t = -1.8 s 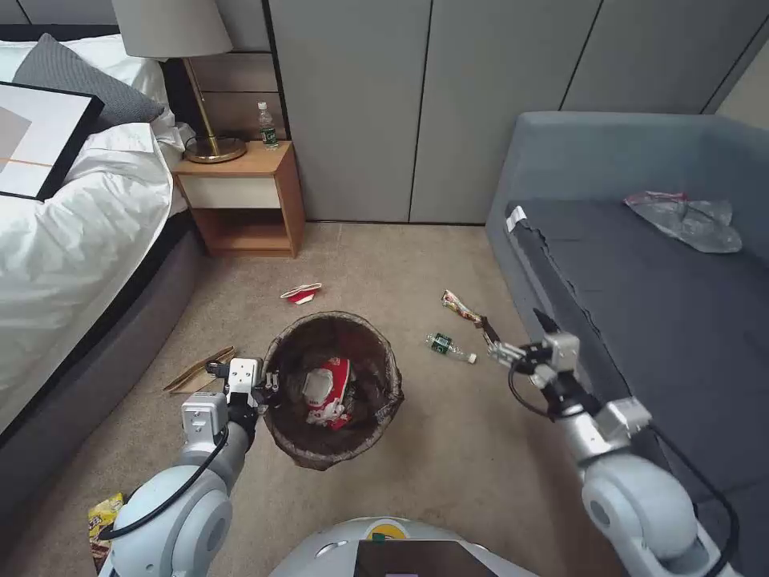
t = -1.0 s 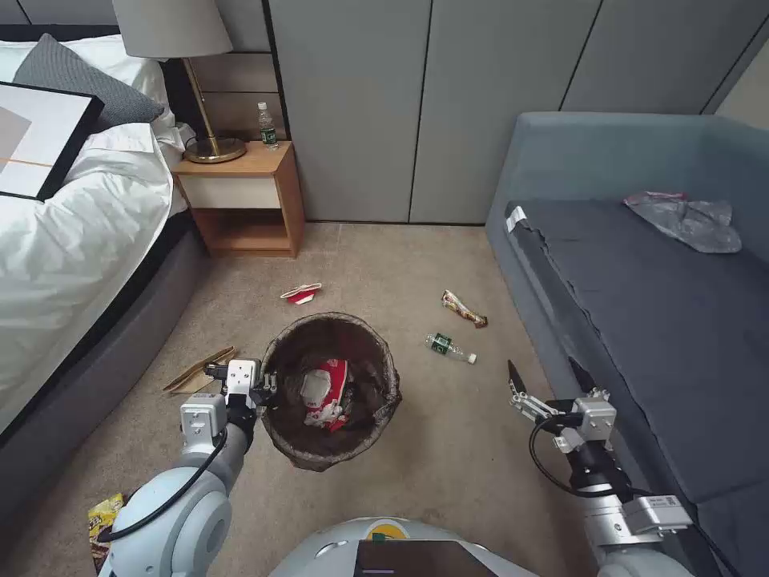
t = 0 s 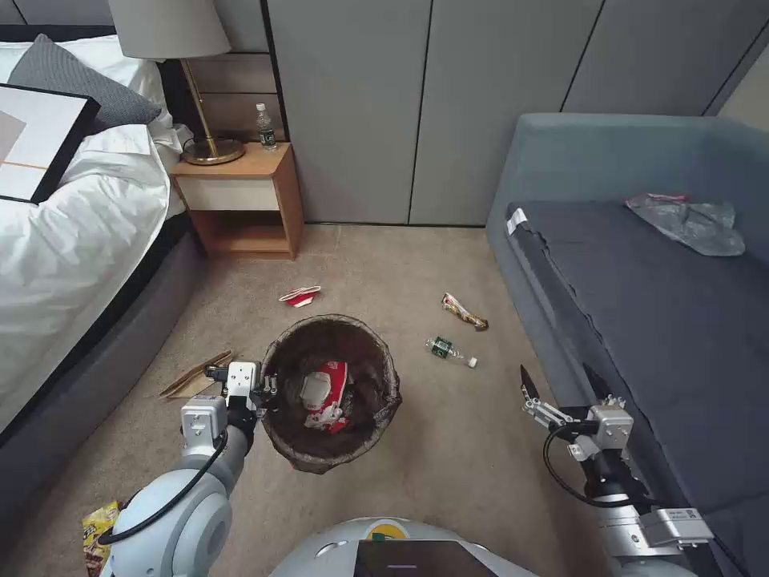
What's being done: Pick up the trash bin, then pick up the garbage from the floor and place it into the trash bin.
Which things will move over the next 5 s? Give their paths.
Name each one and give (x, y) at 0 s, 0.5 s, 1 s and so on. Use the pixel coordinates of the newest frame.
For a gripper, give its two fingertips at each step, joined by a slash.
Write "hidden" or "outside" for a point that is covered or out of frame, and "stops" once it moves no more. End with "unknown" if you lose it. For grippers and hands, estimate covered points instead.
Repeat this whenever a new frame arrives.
clear plastic bottle with green label: (452, 351) (455, 360) (456, 373) (460, 388) (464, 404) (469, 421) (473, 444) (477, 456) stops
crumpled gold foil snack wrapper: (465, 313) (468, 319) (471, 328) (474, 339) (478, 351) (482, 364) (485, 382) (489, 389) stops
robot's right gripper: (583, 368)/(524, 369) (581, 367)/(522, 369) (578, 367)/(519, 368) (576, 366)/(518, 367) (575, 367)/(518, 367) (576, 366)/(519, 367) (574, 367)/(518, 367) (574, 368)/(519, 371) (548, 370)/(502, 384) (508, 398)/(473, 418) (497, 413)/(467, 431)

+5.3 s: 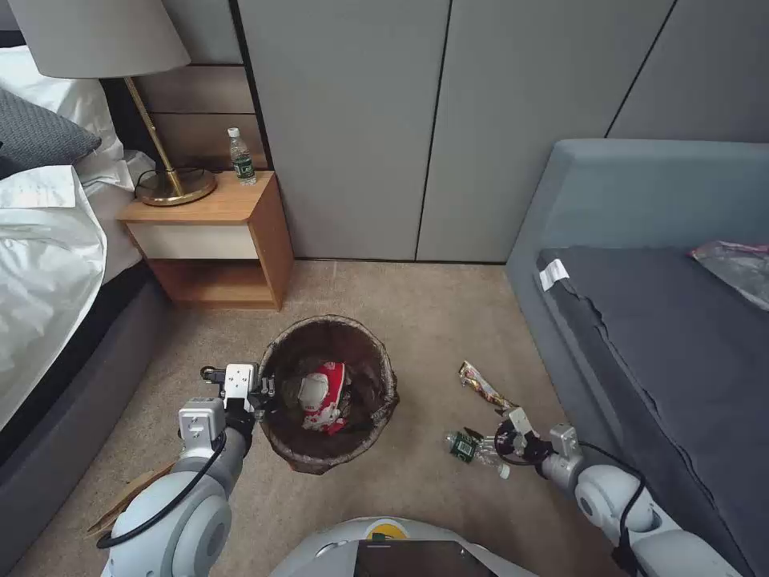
clear plastic bottle with green label: (477, 456) (477, 456) (476, 454) (475, 454) (475, 453) (476, 445) (481, 408) (487, 371) (469, 321) (418, 324) (373, 331)
robot's right gripper: (496, 415)/(467, 431) (491, 425)/(463, 444) (489, 435)/(462, 456) (488, 437)/(461, 458) (485, 440)/(460, 460) (473, 446)/(462, 455) (472, 435)/(464, 441) (483, 365)/(474, 371) (457, 307)/(447, 315) (414, 307)/(404, 317) (366, 326)/(357, 339)

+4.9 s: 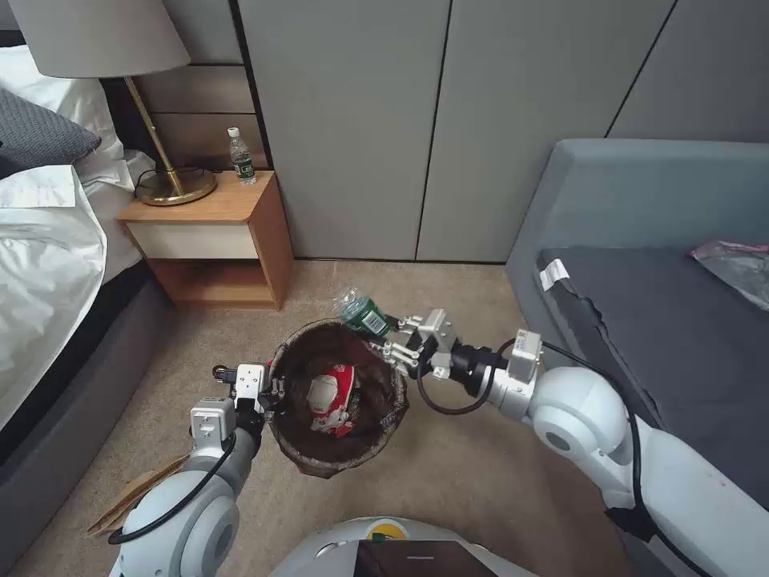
clear plastic bottle with green label: (377, 327) (355, 349) (335, 372) (328, 397) (324, 412) stops
robot's right gripper: (375, 318)/(366, 331) (342, 353)/(334, 368) (339, 356)/(322, 385) (352, 342)/(321, 393) (372, 308)/(339, 357) (450, 273)/(407, 299) (515, 275)/(469, 289) (532, 302)/(489, 310) (524, 351)/(488, 358) (524, 376)/(489, 379) (510, 370)/(477, 374)

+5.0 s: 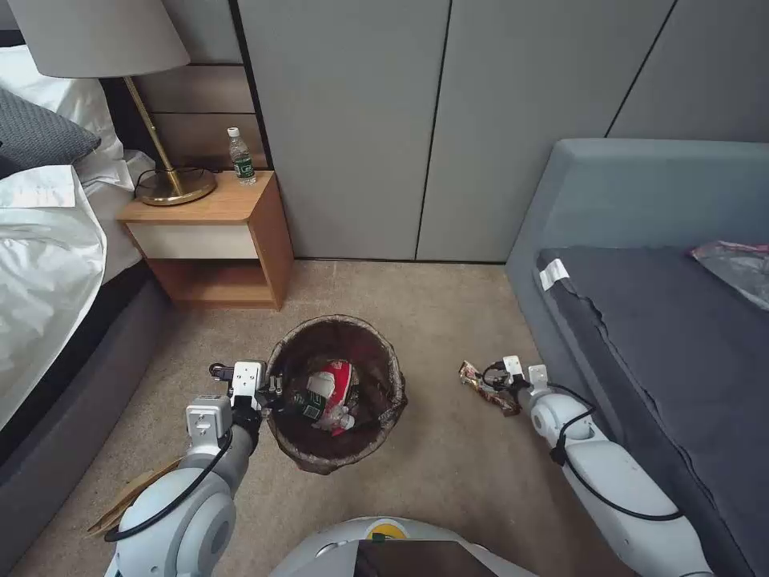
crumpled gold foil snack wrapper: (489, 389) (489, 389) (488, 389) (486, 389) (483, 389) (478, 388) (473, 386) (482, 373) (500, 351) (478, 304) (421, 287)
robot's right gripper: (510, 370)/(477, 374) (502, 381)/(469, 386) (497, 385)/(464, 391) (494, 390)/(463, 396) (498, 391)/(467, 397) (491, 391)/(467, 396) (484, 394)/(471, 397) (482, 397)/(480, 397) (503, 362)/(503, 362) (480, 306)/(480, 306) (424, 284)/(424, 284)

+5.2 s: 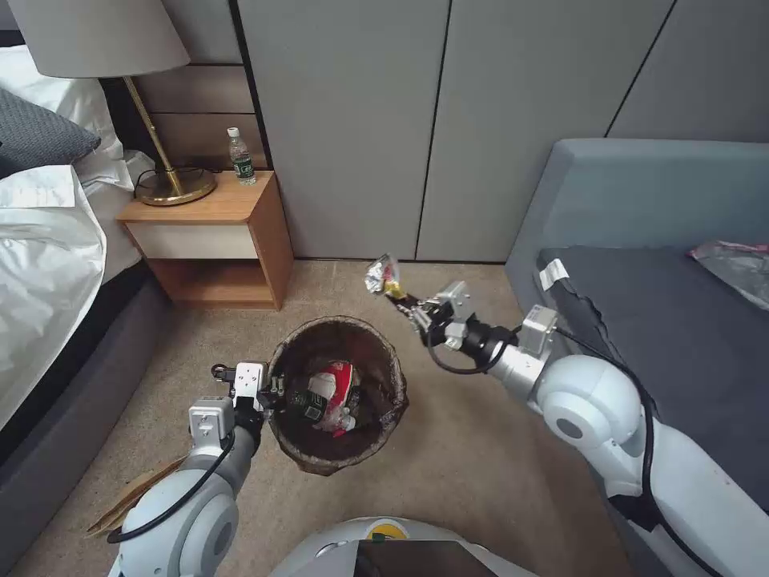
crumpled gold foil snack wrapper: (394, 288) (353, 328) (340, 345) (337, 350) (338, 370) (337, 382) stops
robot's right gripper: (398, 294)/(398, 294) (352, 339)/(351, 339) (337, 359)/(337, 359) (341, 355)/(330, 368) (354, 343)/(323, 379) (367, 328)/(331, 366) (430, 263)/(386, 287) (527, 283)/(475, 295) (580, 336)/(518, 337) (576, 334)/(514, 335) (571, 335)/(511, 336)

